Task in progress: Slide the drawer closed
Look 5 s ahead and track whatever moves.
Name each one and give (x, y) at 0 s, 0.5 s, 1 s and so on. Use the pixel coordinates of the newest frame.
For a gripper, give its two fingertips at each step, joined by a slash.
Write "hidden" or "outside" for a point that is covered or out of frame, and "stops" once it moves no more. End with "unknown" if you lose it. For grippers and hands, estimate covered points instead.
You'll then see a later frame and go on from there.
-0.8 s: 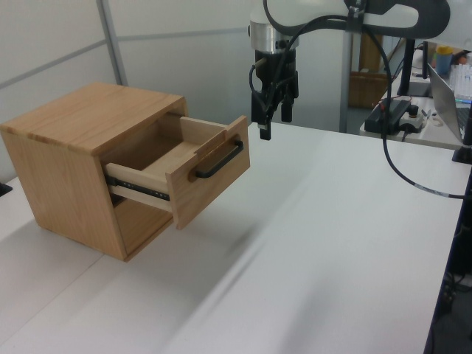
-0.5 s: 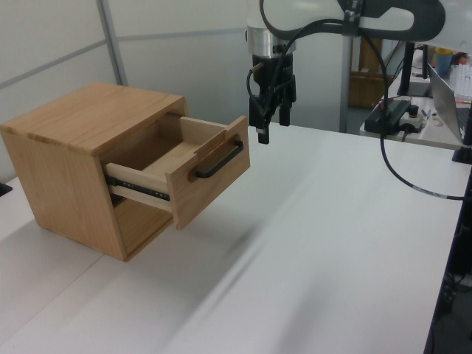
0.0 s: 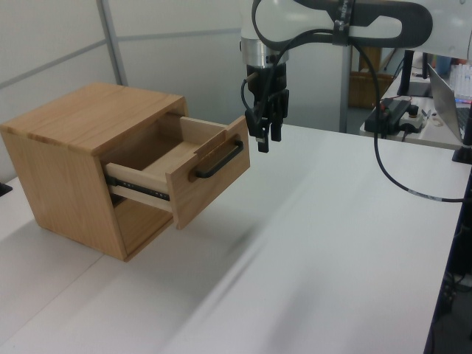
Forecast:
wooden drawer with black handle: (184, 165) (184, 165) (184, 165) (172, 164) (160, 162) (152, 161) (147, 158) (145, 155) stops
gripper: (275, 141)/(263, 152) (263, 157)/(262, 159) (237, 175)/(237, 176) (214, 177)/(214, 177) (192, 168)/(192, 169) (174, 163)/(174, 164) (161, 160)/(161, 160) (155, 159)/(155, 159) (179, 157)/(179, 157) (215, 152)/(215, 152) (239, 148)/(239, 148)

